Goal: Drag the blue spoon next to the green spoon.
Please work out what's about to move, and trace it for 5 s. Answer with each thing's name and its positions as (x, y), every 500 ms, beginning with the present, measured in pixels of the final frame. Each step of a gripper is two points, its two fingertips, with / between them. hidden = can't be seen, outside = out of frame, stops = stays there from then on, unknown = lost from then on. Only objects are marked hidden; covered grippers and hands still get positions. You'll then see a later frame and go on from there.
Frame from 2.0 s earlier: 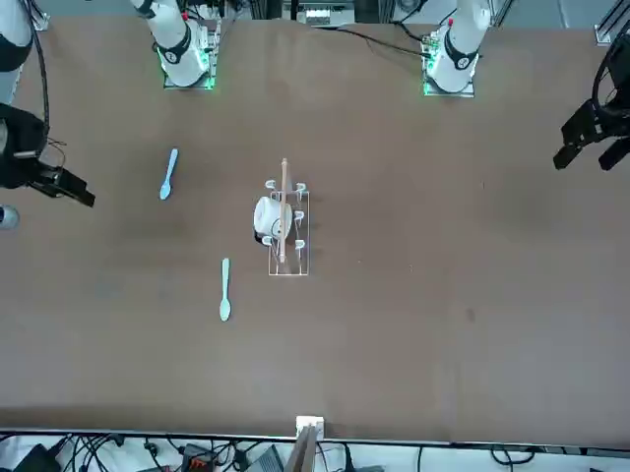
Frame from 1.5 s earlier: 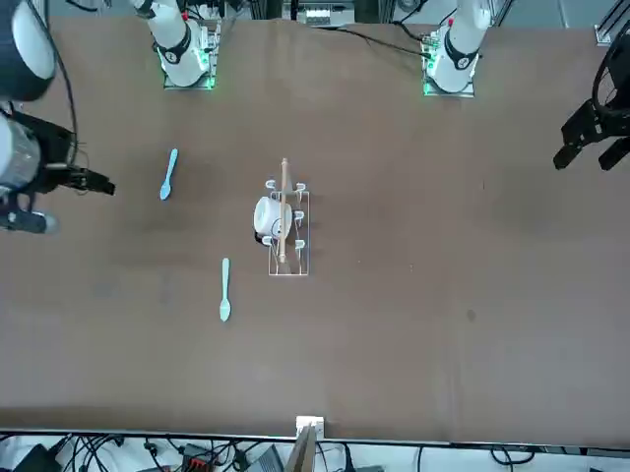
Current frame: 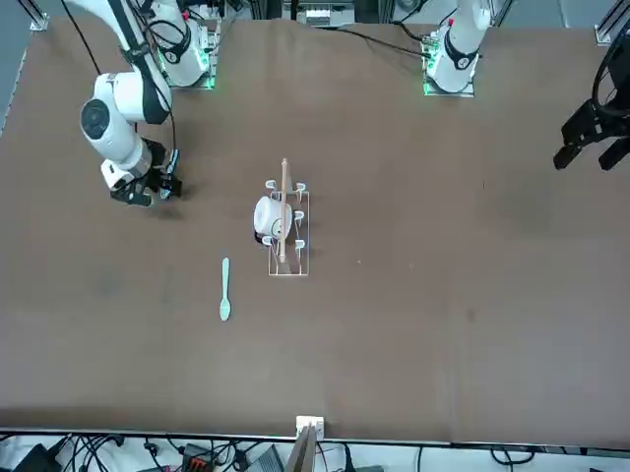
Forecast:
blue spoon: (168, 175) (168, 175) (168, 175) (168, 175) (168, 175) (168, 175) (170, 176) (172, 176) (172, 176) (167, 192) (162, 208)
left gripper: (163, 194)/(180, 193) (163, 188)/(181, 188) (162, 183)/(182, 183) (162, 182)/(185, 183) (163, 181)/(183, 183) (165, 180)/(180, 182) (167, 179)/(179, 181) (169, 178)/(177, 180) (169, 178)/(177, 180) (165, 194)/(172, 196) (160, 210)/(168, 211)

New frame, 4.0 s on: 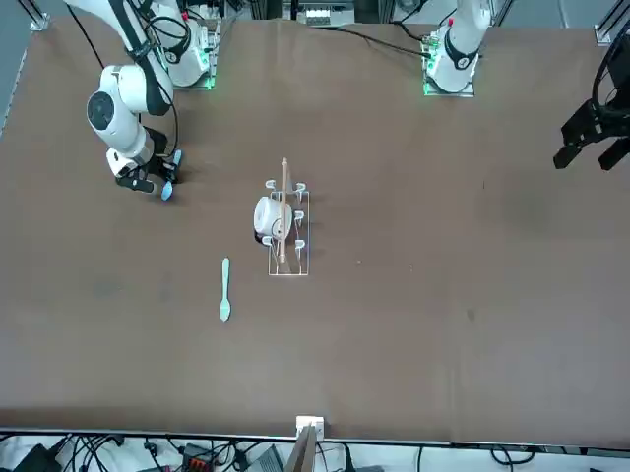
blue spoon: (172, 176) (167, 192) (162, 208) (158, 234) (156, 267) (163, 296) (176, 305) (185, 302) (195, 300) (204, 297) (204, 297)
left gripper: (169, 178)/(177, 180) (165, 194)/(172, 196) (160, 210)/(168, 211) (157, 236)/(164, 237) (156, 268)/(163, 269) (163, 296)/(171, 297) (176, 306)/(185, 307) (185, 304)/(195, 305) (193, 302)/(205, 303) (202, 300)/(215, 301) (201, 300)/(216, 302)

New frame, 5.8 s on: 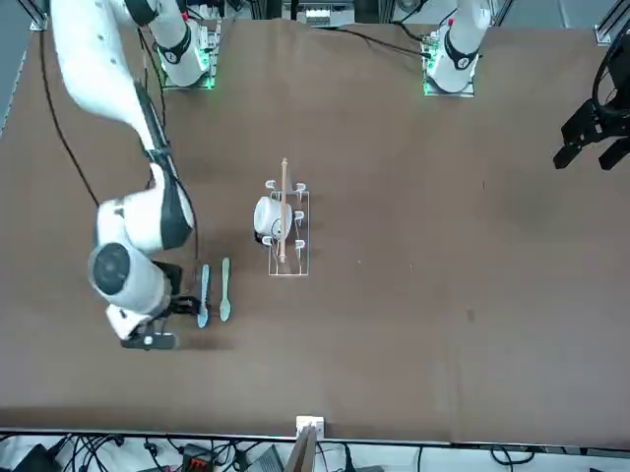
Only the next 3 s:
left gripper: (193, 311)/(205, 307) (137, 291)/(144, 282) (93, 260)/(97, 249) (59, 218)/(64, 209) (76, 202)/(81, 194) (78, 192)/(83, 184) (76, 189)/(81, 180)

